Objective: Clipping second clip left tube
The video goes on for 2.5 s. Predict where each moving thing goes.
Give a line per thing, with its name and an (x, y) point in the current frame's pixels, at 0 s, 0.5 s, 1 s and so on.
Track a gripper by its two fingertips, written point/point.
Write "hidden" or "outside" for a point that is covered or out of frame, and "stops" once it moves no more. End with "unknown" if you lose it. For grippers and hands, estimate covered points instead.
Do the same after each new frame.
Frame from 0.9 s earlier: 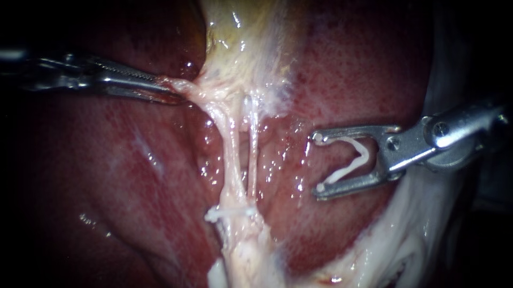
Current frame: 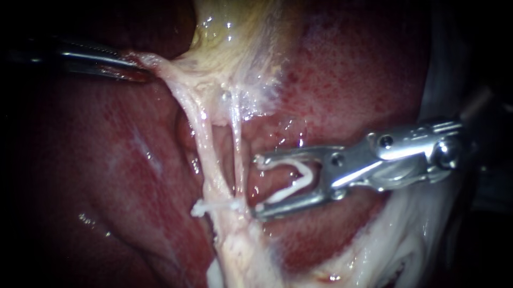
open white surgical clip: (285, 181) (246, 188) (244, 190) (222, 200) (208, 205) (204, 210)
closed white surgical clip: (217, 207) (217, 207) (217, 207) (214, 208) (208, 212) (204, 217)
right gripper: (255, 161)/(254, 213) (222, 169)/(214, 215) (221, 171)/(212, 216) (200, 184)/(193, 228) (181, 190)/(175, 231) (173, 196)/(168, 238)

